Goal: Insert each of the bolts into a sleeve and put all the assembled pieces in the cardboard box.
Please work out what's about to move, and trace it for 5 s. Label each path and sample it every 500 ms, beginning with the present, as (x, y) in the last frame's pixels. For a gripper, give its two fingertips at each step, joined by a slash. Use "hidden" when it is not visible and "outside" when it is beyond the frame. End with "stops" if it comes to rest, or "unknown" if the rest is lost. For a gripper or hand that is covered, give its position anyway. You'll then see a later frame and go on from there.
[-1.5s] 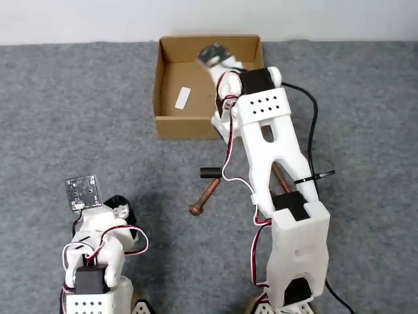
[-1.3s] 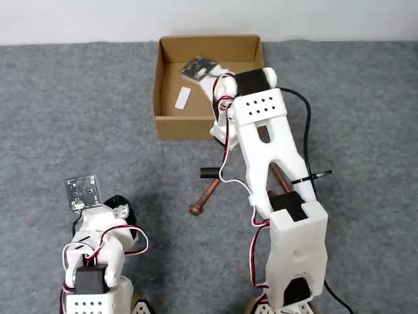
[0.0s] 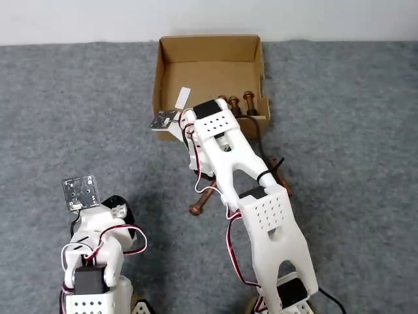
copper bolt: (205, 196) (205, 200) (206, 203) (206, 203) (206, 203) (206, 203) (206, 203) (206, 202) (203, 192) (187, 178) (166, 176)
black sleeve: (208, 174) hidden hidden hidden (325, 200) (335, 205) (339, 207) stops
left gripper: (112, 198)/(119, 198) (113, 191)/(119, 191) (113, 185)/(120, 184) (132, 176)/(141, 178) (174, 159)/(186, 159) (205, 171)/(220, 172) (201, 194)/(219, 203) (199, 207)/(212, 218) (197, 197)/(206, 198) (183, 184)/(193, 178) (163, 179)/(174, 171)
right gripper: (204, 179)/(211, 167) (243, 172)/(253, 165) (283, 165)/(295, 163) (317, 191)/(330, 192) (318, 199)/(332, 200) (327, 206)/(342, 209) (331, 208)/(346, 211) stops

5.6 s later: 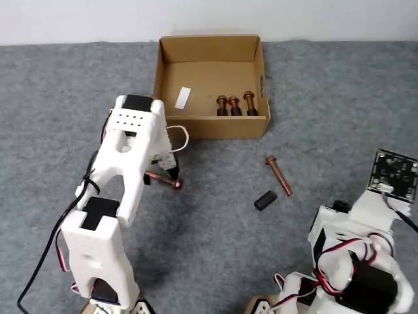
copper bolt: (164, 179) (164, 179) (164, 179) (164, 179) (164, 179) hidden (156, 171) (147, 173) (151, 179) (175, 190) (191, 193)
black sleeve: (340, 208) (338, 210) (334, 213) (334, 213) (334, 213) (334, 214) (325, 213) (280, 201) (228, 209) (209, 212) (210, 213)
left gripper: (147, 183)/(175, 179) (153, 169)/(155, 187) (159, 170)/(157, 187) (169, 173)/(167, 185) (176, 173)/(174, 183) (181, 155)/(183, 163) (161, 157)/(172, 161) (141, 164)/(155, 167) (138, 168)/(154, 170) (161, 178)/(178, 181) (177, 181)/(194, 185)
right gripper: (332, 209)/(347, 212) (330, 211)/(346, 213) (327, 214)/(342, 216) (327, 214)/(342, 216) (327, 214)/(342, 216) (326, 215)/(341, 216) (315, 215)/(332, 215) (270, 205)/(287, 204) (219, 215)/(236, 209) (199, 217)/(215, 206) (199, 218)/(215, 205)

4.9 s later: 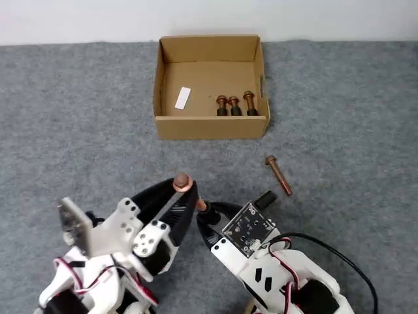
copper bolt: (191, 193) (194, 193) (197, 201) (200, 214) (205, 214) (227, 200) (246, 156) (231, 100) (213, 90) (205, 105) hidden
black sleeve: (210, 213) (210, 214) (210, 216) (208, 218) (208, 217) (227, 202) (246, 160) hidden hidden hidden hidden
left gripper: (176, 181)/(193, 184) (181, 182)/(197, 186) (184, 191)/(201, 195) (181, 201)/(204, 210) (170, 202)/(201, 217) (135, 198)/(154, 205) (114, 203)/(121, 204) (115, 211)/(122, 212) stops
right gripper: (199, 218)/(215, 205) (200, 219)/(215, 205) (200, 221)/(214, 207) (201, 223)/(214, 209) (200, 221)/(214, 208) (217, 202)/(235, 195) (234, 159)/(254, 157) (220, 104)/(238, 102) (205, 96)/(220, 93) (201, 114)/(216, 111) (205, 120)/(222, 117)

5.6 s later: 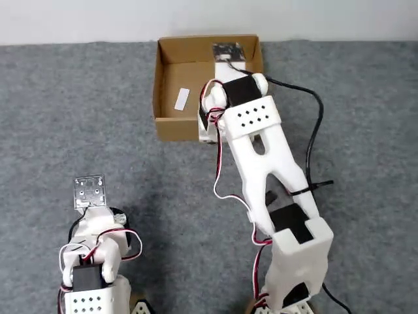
black sleeve: (265, 200) (265, 200) (265, 200) (265, 200) (279, 189) (292, 177) hidden (353, 228) stops
left gripper: (112, 209)/(120, 211) (112, 209)/(120, 211) (112, 209)/(120, 211) (112, 209)/(120, 211) (116, 202)/(123, 203) (120, 194)/(127, 195) (146, 178)/(154, 178) (201, 167)/(210, 169) (233, 167)/(246, 167) (258, 170)/(276, 167) (270, 173)/(289, 168)
right gripper: (210, 127)/(229, 124) (228, 154)/(241, 147) (245, 181)/(254, 170) (263, 209)/(266, 192) (275, 195)/(282, 182) (288, 182)/(297, 171) (332, 213)/(344, 219) (340, 221)/(356, 233) stops

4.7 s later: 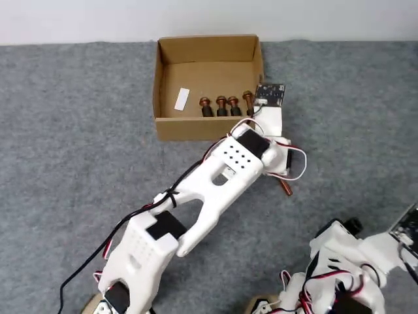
copper bolt: (278, 175) (278, 175) (262, 180) (241, 176) (222, 160) (197, 164) (186, 171) (187, 170) (196, 177) (202, 179) (206, 175)
black sleeve: (351, 228) (351, 228) (351, 228) (347, 225) (322, 216) (275, 209) (235, 208) (216, 212) (212, 209) stops
left gripper: (268, 171)/(287, 166) (271, 174)/(288, 170) (256, 178)/(269, 176) (237, 169)/(247, 170) (218, 153)/(229, 155) (192, 159)/(204, 163) (178, 165)/(193, 167) (176, 161)/(192, 163) (184, 169)/(202, 170) (190, 170)/(207, 172) (198, 165)/(212, 167)
right gripper: (337, 221)/(355, 234) (337, 221)/(355, 234) (337, 221)/(355, 234) (332, 218)/(350, 231) (308, 214)/(327, 222) (264, 211)/(283, 213) (225, 214)/(243, 210) (206, 218)/(224, 209) (203, 216)/(220, 203) (202, 217)/(219, 201) (202, 217)/(219, 200)

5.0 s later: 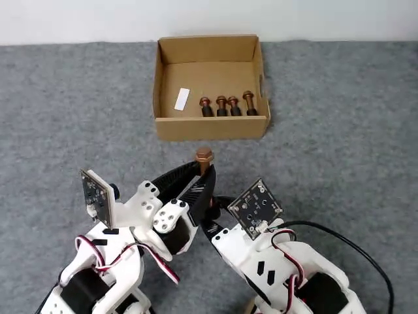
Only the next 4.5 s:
copper bolt: (206, 175) (200, 167) (205, 170) (206, 175) (205, 184) (209, 197) (214, 208) (219, 205) (232, 157) (225, 107)
left gripper: (198, 165)/(212, 167) (190, 156)/(205, 158) (196, 160)/(211, 162) (196, 165)/(211, 167) (193, 175)/(210, 178) (197, 187)/(214, 193) (198, 195)/(219, 209) (161, 183)/(188, 199) (132, 196)/(144, 199) (128, 205)/(136, 207)
right gripper: (202, 217)/(219, 200) (201, 215)/(219, 200) (201, 216)/(219, 200) (202, 216)/(219, 200) (203, 216)/(220, 200) (204, 217)/(221, 201) (205, 218)/(222, 202) (209, 211)/(228, 199) (219, 161)/(240, 157) (216, 114)/(233, 108)

